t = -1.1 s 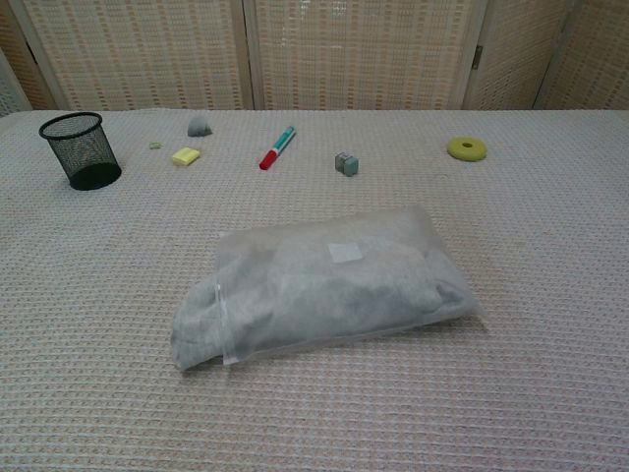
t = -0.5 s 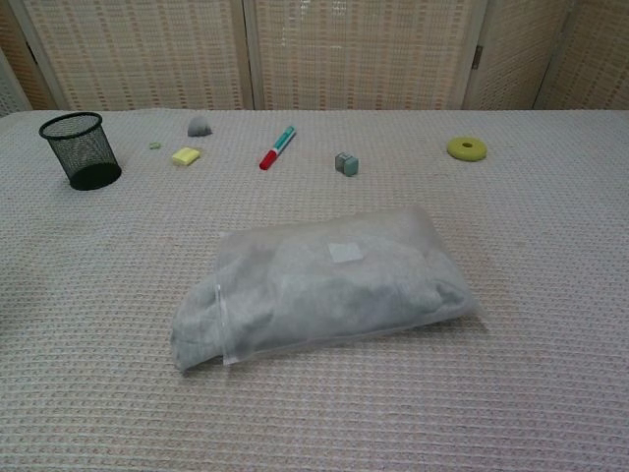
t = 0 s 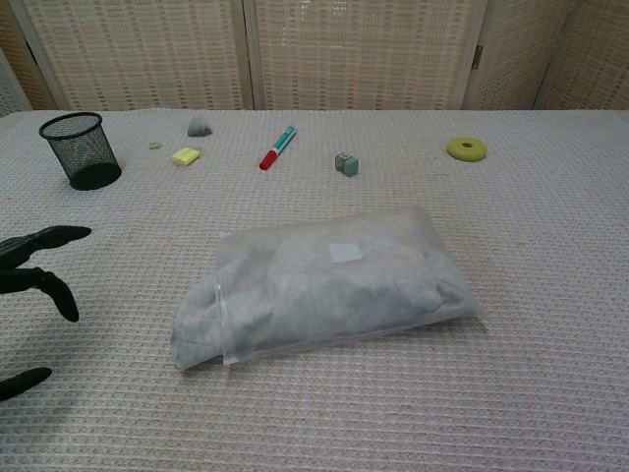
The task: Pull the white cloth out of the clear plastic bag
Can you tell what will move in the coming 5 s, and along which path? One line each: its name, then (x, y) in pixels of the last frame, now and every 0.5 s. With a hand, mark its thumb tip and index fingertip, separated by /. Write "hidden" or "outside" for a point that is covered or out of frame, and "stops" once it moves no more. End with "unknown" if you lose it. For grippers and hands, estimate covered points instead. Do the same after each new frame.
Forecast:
white cloth: (320, 288) (320, 288) (320, 288) (324, 287) (331, 284) (331, 282) (331, 282) (332, 281) (335, 279) (305, 269) (250, 277)
clear plastic bag: (339, 282) (339, 282) (339, 282) (341, 282) (344, 280) (345, 278) (345, 278) (347, 277) (356, 275) (417, 247) (493, 233)
left robot hand: (50, 372)/(76, 320) (144, 369)/(165, 310) (183, 370)/(197, 319) (200, 360)/(205, 327) (212, 349)/(211, 331) (211, 334)/(207, 319) (212, 330)/(207, 314) (210, 327)/(205, 312) (201, 318)/(195, 303) (141, 281)/(134, 267) (84, 268)/(87, 209)
right robot hand: outside outside outside outside (580, 300)/(567, 264) (516, 309)/(511, 278) (490, 322)/(489, 293) (480, 307)/(486, 293) (488, 289)/(497, 284) (556, 247)/(567, 242) outside

